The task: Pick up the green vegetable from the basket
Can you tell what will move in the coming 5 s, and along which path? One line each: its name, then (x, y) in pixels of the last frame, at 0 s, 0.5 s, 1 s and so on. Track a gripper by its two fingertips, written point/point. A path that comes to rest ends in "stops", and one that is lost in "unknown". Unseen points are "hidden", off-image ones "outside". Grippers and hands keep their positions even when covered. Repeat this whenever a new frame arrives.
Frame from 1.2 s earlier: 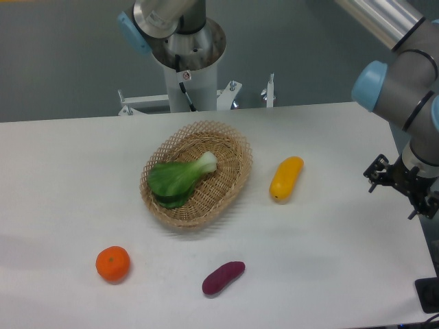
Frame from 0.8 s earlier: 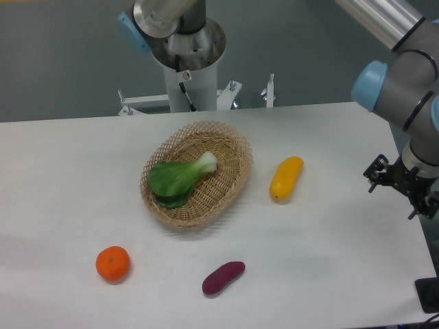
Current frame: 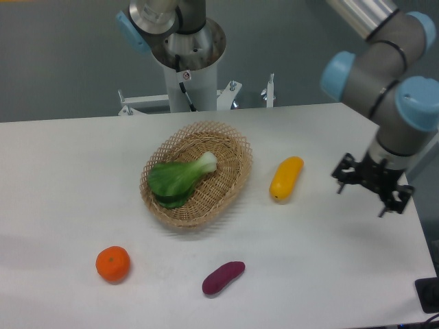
green bok choy: (179, 180) (179, 180) (179, 180) (179, 180) (179, 180) (179, 180) (179, 180) (181, 183) (213, 195) (268, 216) (322, 227)
gripper: (384, 212)/(345, 192) (301, 208)/(270, 184) (248, 189)/(223, 162) (216, 183)/(194, 156) (210, 182)/(188, 156) (204, 178)/(183, 153) (200, 177)/(185, 161) (198, 175)/(190, 168) (216, 178)/(207, 170) (263, 201)/(252, 193) (348, 216)/(335, 209)

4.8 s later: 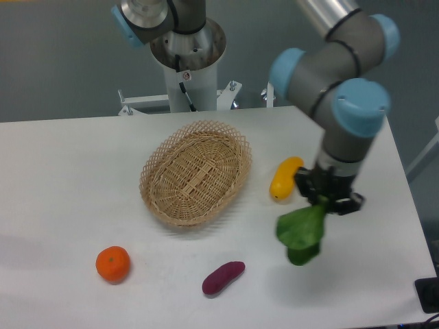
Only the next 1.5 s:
green bok choy: (305, 230) (350, 226) (370, 231) (370, 232)
gripper: (325, 216)/(312, 210) (373, 210)/(361, 203) (394, 218)/(381, 211) (391, 219)/(378, 211)

